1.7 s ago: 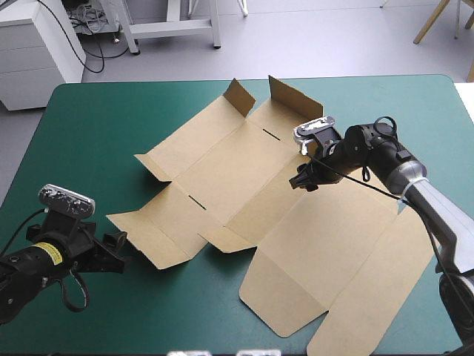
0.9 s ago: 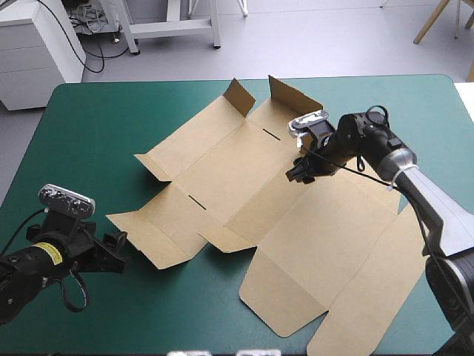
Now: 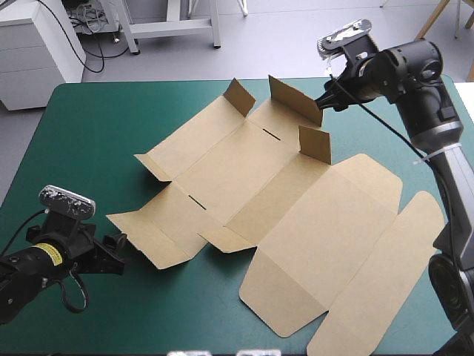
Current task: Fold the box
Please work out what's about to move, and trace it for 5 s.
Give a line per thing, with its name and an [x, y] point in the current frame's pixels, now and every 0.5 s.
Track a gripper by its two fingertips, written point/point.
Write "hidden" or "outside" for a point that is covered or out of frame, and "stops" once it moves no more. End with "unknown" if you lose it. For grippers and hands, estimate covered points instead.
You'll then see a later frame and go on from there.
brown cardboard box: [278, 211] [278, 211] [278, 211] [278, 210] [274, 208] [266, 207] [254, 218] [244, 229] [248, 226] stops
right gripper: [326, 88]/[337, 110] [315, 102]/[326, 122] [304, 117]/[315, 135] [302, 132]/[311, 147] [306, 142]/[308, 149] [297, 140]/[295, 144] [268, 143]/[267, 147] [243, 148]/[241, 154] [248, 140]/[242, 153] [261, 122]/[263, 142] [300, 100]/[311, 122]

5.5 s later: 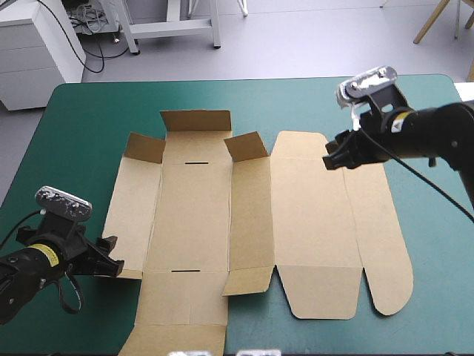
left gripper: [116, 238]/[124, 262] [116, 237]/[124, 261] [118, 237]/[125, 261] [124, 229]/[130, 250] [116, 217]/[120, 234] [87, 216]/[87, 231] [104, 220]/[101, 229] [131, 224]/[127, 227] [141, 205]/[137, 207] [149, 181]/[145, 184] [157, 158]/[154, 160]
right gripper: [328, 146]/[338, 165] [359, 203]/[362, 234] [377, 244]/[375, 282] [376, 250]/[373, 286] [374, 244]/[371, 281] [373, 241]/[370, 279] stops

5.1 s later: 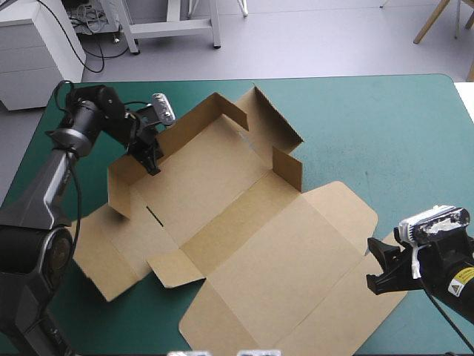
brown cardboard box: [241, 231] [241, 223] [241, 214] [240, 216] [240, 223] stops
left gripper: [158, 154]/[155, 157] [180, 137]/[178, 142] [203, 120]/[202, 126] [214, 121]/[214, 128] [216, 134]/[215, 142] [216, 139]/[216, 146] [217, 138]/[216, 146] [217, 136]/[216, 144] stops
right gripper: [370, 240]/[368, 278] [369, 228]/[366, 262] [368, 217]/[364, 246] [364, 205]/[359, 228] [362, 171]/[359, 183] [357, 127]/[356, 133] [347, 109]/[347, 114] [343, 114]/[342, 119] [336, 119]/[335, 124] [332, 128]/[333, 133] [320, 155]/[321, 160]

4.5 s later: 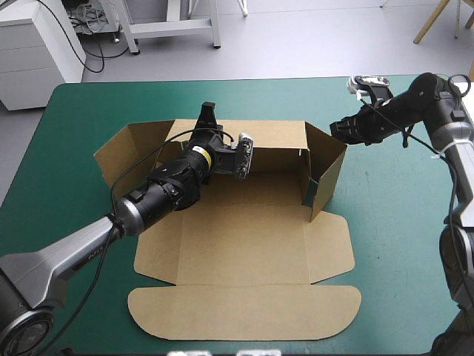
left gripper: [216, 133]/[216, 141] [216, 133]/[216, 141] [216, 133]/[216, 141] [216, 133]/[216, 141] [216, 133]/[216, 140] [216, 132]/[216, 139] [218, 132]/[218, 140] [220, 131]/[220, 146] [222, 134]/[227, 163] [224, 141]/[239, 186] [145, 118]/[152, 146]
right gripper: [332, 128]/[333, 133] [320, 156]/[320, 162] [302, 183]/[304, 190] [292, 187]/[298, 198] [291, 179]/[298, 194] [293, 170]/[298, 188] [295, 164]/[299, 183] [299, 159]/[302, 178] [302, 154]/[304, 170] [303, 151]/[306, 163] [303, 151]/[306, 163]

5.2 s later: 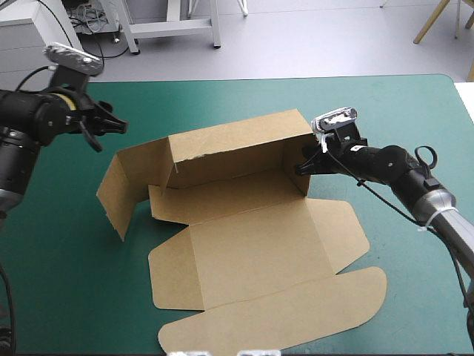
brown cardboard box: [244, 227] [257, 222] [278, 235] [280, 232] [282, 229] [282, 227] [282, 226] [282, 225] [282, 225] [285, 222] [295, 182]
left gripper: [110, 108]/[113, 128] [99, 152]/[98, 156] [103, 156]/[102, 159] [104, 155]/[103, 159] [104, 154]/[104, 159] [105, 154]/[104, 159] [105, 155]/[104, 159] [105, 155]/[104, 159] [106, 156]/[105, 160] stops
right gripper: [304, 151]/[307, 162] [317, 146]/[322, 152] [334, 150]/[340, 154] [329, 148]/[337, 153] [325, 146]/[334, 153] [323, 140]/[331, 149] [321, 134]/[328, 146] [318, 128]/[324, 142] [315, 148]/[326, 150] [324, 143]/[330, 143] [354, 104]/[361, 105]

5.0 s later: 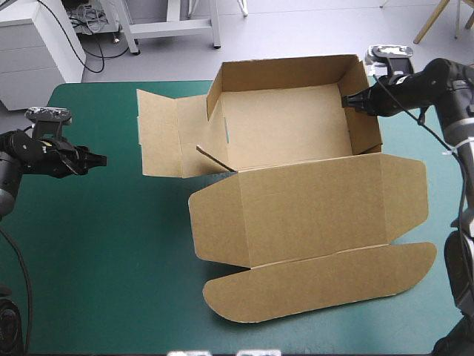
brown cardboard box: [296, 182] [278, 171] [281, 171] [290, 171] [293, 171] [293, 171] [294, 172] [289, 175] [283, 189] [276, 205] [270, 221]
left gripper: [106, 159]/[105, 163] [143, 141]/[143, 146] [171, 118]/[171, 122] [204, 102]/[204, 106] [217, 87]/[216, 92] [224, 96]/[218, 102] [230, 105]/[221, 111] [226, 112]/[215, 117] [221, 125]/[211, 129] [216, 139]/[208, 142] [211, 154]/[204, 155]
right gripper: [353, 105]/[361, 106] [356, 94]/[364, 97] [353, 95]/[361, 98] [353, 95]/[361, 97] [353, 95]/[361, 97] [353, 95]/[361, 97] [353, 96]/[361, 97] [345, 99]/[353, 100] [338, 114]/[345, 115] [330, 132]/[337, 132] [322, 150]/[328, 150]

